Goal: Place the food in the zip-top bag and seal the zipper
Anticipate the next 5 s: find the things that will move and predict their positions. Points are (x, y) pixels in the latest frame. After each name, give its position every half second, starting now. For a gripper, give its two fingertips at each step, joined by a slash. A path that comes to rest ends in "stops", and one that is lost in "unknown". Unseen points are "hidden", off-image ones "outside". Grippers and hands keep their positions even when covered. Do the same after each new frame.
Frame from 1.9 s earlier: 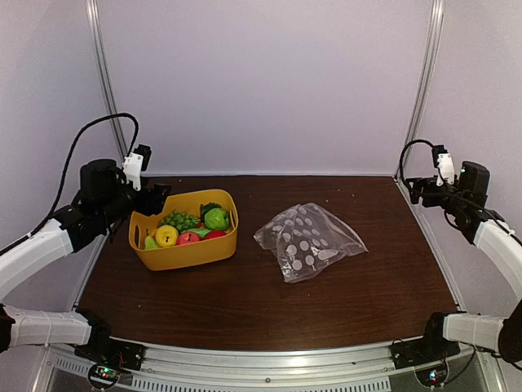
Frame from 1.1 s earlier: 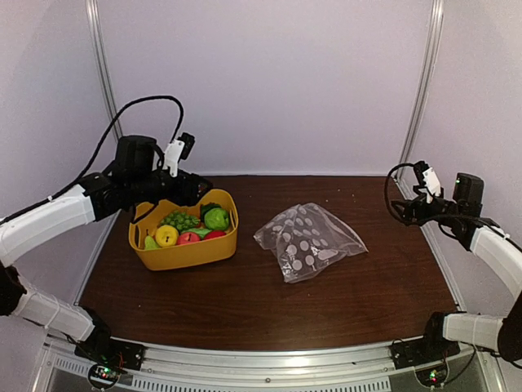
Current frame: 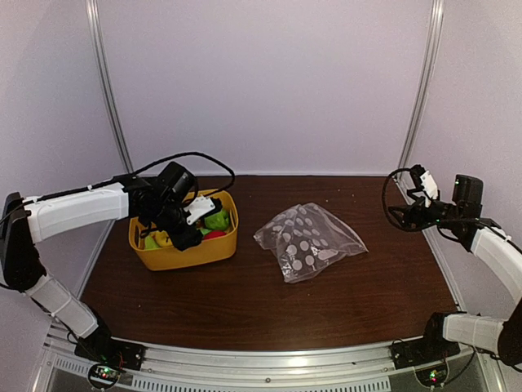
yellow plastic basket: (184, 231) (184, 229) (188, 227) (205, 219) (210, 217) (210, 216) (210, 216) (211, 218) (211, 231) (212, 246) (212, 249)
yellow apple: (166, 236) (165, 235) (170, 234) (195, 228) (202, 228) (202, 228) (202, 228) (204, 230) (208, 247) (209, 263) (209, 266)
bunch of green grapes: hidden hidden (173, 223) (190, 216) (195, 215) (196, 215) (196, 215) (196, 217) (194, 234) (195, 249) (195, 252)
light red apple: hidden hidden (193, 233) (217, 221) (224, 221) (224, 221) (224, 221) (226, 223) (230, 236) (233, 254) (234, 257)
dark red apple: (214, 238) (214, 235) (218, 224) hidden (242, 206) (242, 206) (242, 206) (242, 206) (240, 216) (244, 230) (245, 233)
round green cabbage: (216, 219) (216, 217) (215, 209) hidden (223, 197) (223, 197) (223, 197) (222, 197) (215, 209) (218, 221) (219, 224)
green cucumber: (197, 233) (197, 231) hidden (217, 212) (219, 212) (219, 212) (219, 212) (220, 214) (218, 227) (221, 242) (221, 245)
light green pear: (152, 243) (152, 243) (159, 244) (191, 238) (200, 238) (201, 238) (201, 238) (205, 241) (215, 258) (214, 277) (214, 281)
orange carrot with green leaves: hidden hidden hidden (195, 216) (197, 216) (197, 216) (197, 216) (197, 218) (195, 234) (196, 248) (197, 251)
robot's left gripper: (190, 228)/(199, 244) (196, 240)/(199, 245) (209, 236)/(209, 237) (239, 210)/(240, 210) (244, 184)/(259, 187) (176, 179)/(196, 185) (181, 190)/(190, 192) (185, 199)/(187, 200) (178, 231)/(179, 232) (169, 202)/(185, 201) (203, 198)/(215, 201)
robot's right gripper: (388, 208)/(407, 193) (386, 210)/(404, 194) (386, 210)/(403, 194) (383, 213)/(400, 199) (381, 211)/(395, 202) (380, 212)/(395, 203) (382, 209)/(397, 200) (383, 209)/(398, 199) (375, 213)/(387, 206) (351, 223)/(359, 220) (348, 232)/(353, 230)

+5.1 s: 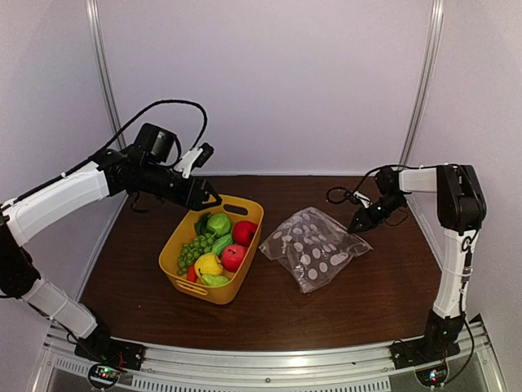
clear polka-dot zip-top bag: (314, 247) (313, 247) (313, 247) (314, 249) (323, 244) (347, 199) (357, 199) (343, 225) (337, 238) (337, 237) (336, 233)
robot's left gripper: (209, 198)/(220, 202) (234, 197)/(247, 203) (291, 256)/(307, 267) (291, 257)/(308, 265) (288, 259)/(305, 267) (282, 243)/(301, 251) (264, 231)/(284, 239) (268, 246)/(287, 249) (252, 224)/(273, 226) (246, 222)/(268, 225) (243, 227)/(265, 230)
robot's right gripper: (349, 232)/(352, 231) (358, 216)/(358, 216) (351, 228)/(361, 224) (345, 232)/(349, 230) (351, 222)/(351, 222) (386, 147)/(386, 147) (350, 244)/(351, 239) (355, 254)/(357, 239) (361, 276)/(362, 266) (354, 275)/(355, 265) (353, 265)/(353, 263)

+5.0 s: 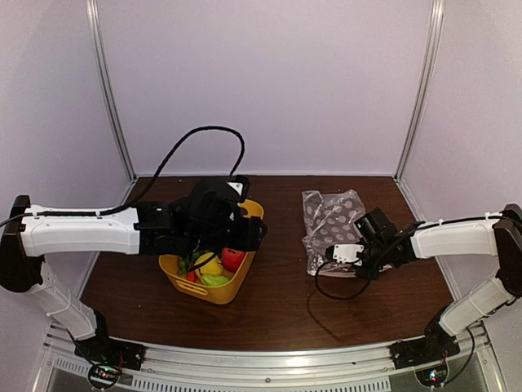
clear polka-dot zip-top bag: (336, 234) (330, 204) (319, 193) (322, 187) (326, 190) (327, 191) (328, 199) (331, 203) (336, 198) (341, 211) (341, 218)
robot's left gripper: (244, 226)/(266, 229) (233, 216)/(266, 218) (279, 208)/(307, 208) (307, 191)/(334, 188) (306, 201)/(332, 193) (310, 210)/(314, 209) (308, 216)/(308, 216) (307, 213)/(325, 211) (250, 206)/(276, 212) (186, 226)/(211, 230) (190, 252)/(216, 258)
robot's right gripper: (353, 266)/(354, 263) (347, 208)/(347, 208) (339, 186)/(339, 186) (340, 181)/(340, 181) (338, 193)/(338, 193) (343, 189)/(343, 189) (348, 193)/(348, 193) (350, 193)/(350, 193) (361, 172)/(361, 172) (364, 196)/(364, 196) (352, 227)/(352, 227)

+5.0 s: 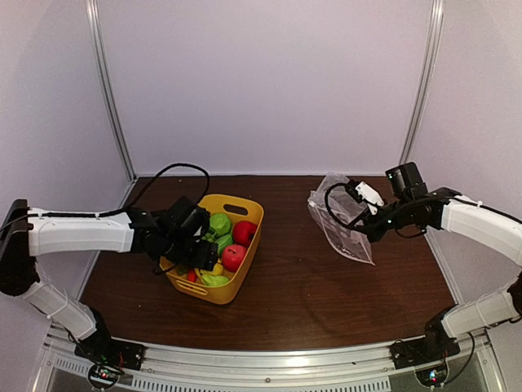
clear polka-dot zip-top bag: (341, 218) (323, 204) (324, 209) (325, 214) (325, 214) (325, 214) (325, 208) (322, 204) (328, 203) (332, 198) (347, 208)
yellow apple: (209, 266) (211, 266) (209, 267) (207, 268) (206, 268) (206, 267) (212, 225) (305, 211) (336, 204) (321, 198) (327, 207)
robot's left gripper: (191, 253)/(217, 259) (201, 257)/(225, 261) (198, 255)/(217, 258) (194, 245)/(215, 249) (188, 258)/(215, 264) (194, 263)/(215, 269) (198, 221)/(219, 225) (290, 207)/(308, 213) (324, 204)/(342, 206) (307, 201)/(327, 198) (312, 201)/(336, 198)
robot's right gripper: (351, 226)/(351, 226) (341, 207)/(341, 207) (343, 219)/(343, 219) (344, 220)/(344, 220) (345, 220)/(345, 220) (345, 220)/(345, 220) (346, 210)/(346, 210) (339, 201)/(339, 201) (337, 195)/(337, 195) (340, 189)/(340, 189) (337, 195)/(337, 195)

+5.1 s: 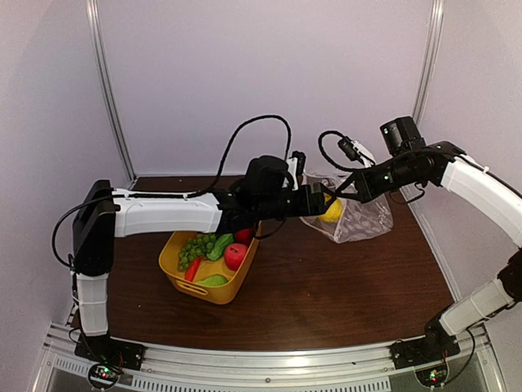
clear polka-dot zip-top bag: (349, 210) (344, 204) (342, 197) (341, 193) stops
yellow apple: (328, 208) (355, 228) (341, 225) (333, 223) stops
bunch of green grapes: (195, 252) (195, 252) (195, 252) (195, 252) (195, 252) (195, 252) (195, 252) (195, 252) (196, 248) (198, 239) (229, 169)
robot's left gripper: (312, 200)/(336, 198) (330, 180)/(349, 184) (250, 200)/(272, 211) (205, 218)/(220, 233) (197, 228)/(209, 242) (202, 235)/(208, 242) (201, 206)/(209, 212) (194, 230)/(207, 242) (199, 239)/(209, 250) (204, 230)/(207, 234) (231, 157)/(235, 160)
robot's right gripper: (338, 194)/(338, 194) (347, 186)/(347, 186) (364, 174)/(364, 174) (367, 177)/(367, 177) (367, 181)/(367, 181) (367, 181)/(367, 181) (366, 181)/(366, 181) (366, 181)/(366, 181) (366, 181)/(366, 181) (367, 181)/(367, 181) (361, 173)/(361, 173)

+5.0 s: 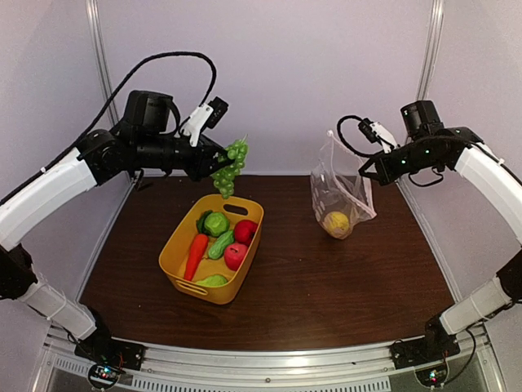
clear polka-dot zip-top bag: (340, 191) (328, 184) (319, 189) (323, 184) (331, 183) (344, 198) (355, 198) stops
yellow apple: (336, 224) (330, 221) (316, 225) (322, 223) (335, 219) (351, 237) (354, 235) (375, 221) stops
bunch of green grapes: (229, 167) (292, 137) (322, 147) (324, 156) (325, 179) (335, 222) (346, 221) (359, 212) stops
light red apple: (236, 256) (236, 256) (236, 256) (236, 256) (236, 256) (236, 256) (236, 256) (236, 256) (236, 256) (236, 254) (237, 246)
robot's left gripper: (231, 157)/(235, 160) (289, 125)/(291, 126) (320, 133)/(322, 134) (320, 141)/(322, 142) (308, 152)/(318, 154) (305, 132)/(325, 136) (215, 163)/(240, 167) (200, 229)/(224, 235) (222, 244)/(245, 250) (224, 256)/(246, 263) (224, 235)/(244, 242)
robot's right gripper: (361, 173)/(361, 173) (343, 165)/(343, 165) (335, 168)/(335, 168) (340, 161)/(340, 161) (346, 150)/(346, 150) (348, 155)/(348, 155) (372, 150)/(372, 150) (353, 189)/(353, 189) stops

